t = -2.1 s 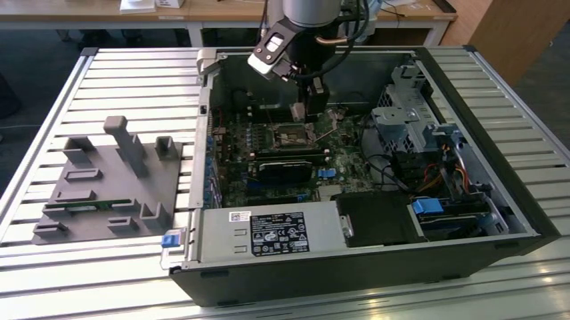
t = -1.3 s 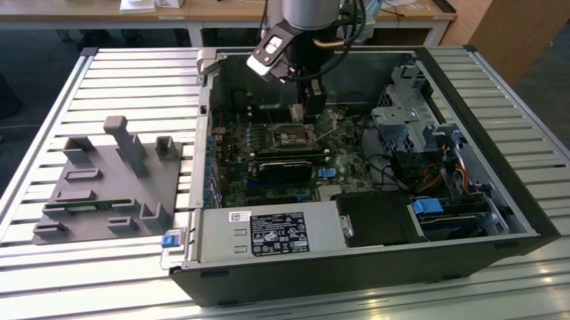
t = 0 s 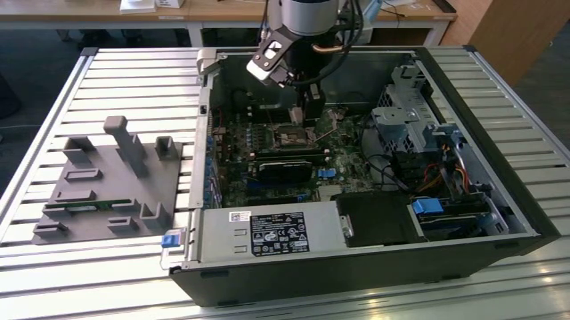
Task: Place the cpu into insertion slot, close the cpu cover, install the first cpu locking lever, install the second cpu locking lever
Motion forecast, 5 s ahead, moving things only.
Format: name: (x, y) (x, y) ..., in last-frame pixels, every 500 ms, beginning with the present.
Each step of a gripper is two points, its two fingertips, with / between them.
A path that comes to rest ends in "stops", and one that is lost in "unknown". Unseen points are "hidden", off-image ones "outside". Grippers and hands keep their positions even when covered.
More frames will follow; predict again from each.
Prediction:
cpu chip: (297, 116) (295, 117) (295, 118) (293, 120) (293, 122) (292, 125) (292, 126) (291, 128) stops
gripper: (307, 131)/(303, 114) (306, 132)/(301, 115) (304, 132)/(300, 116) (303, 134)/(299, 118) (301, 136)/(297, 120) (300, 139)/(296, 123) (299, 139)/(295, 123) (298, 141)/(294, 125) stops

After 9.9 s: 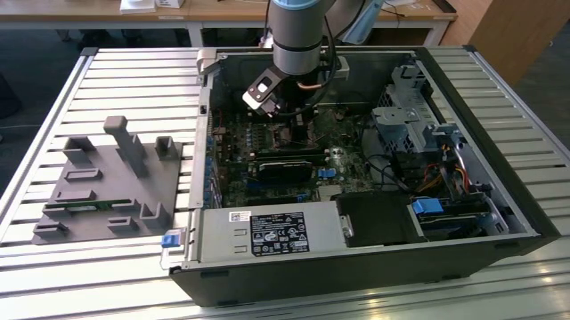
gripper: (295, 148)/(292, 132) (295, 149)/(292, 131) (295, 149)/(292, 131) (295, 148)/(291, 131) (295, 148)/(291, 131) (295, 148)/(292, 130) (295, 146)/(292, 128) (295, 143)/(292, 128) (294, 141)/(293, 132) (294, 137)/(293, 135) (294, 136)/(294, 136)

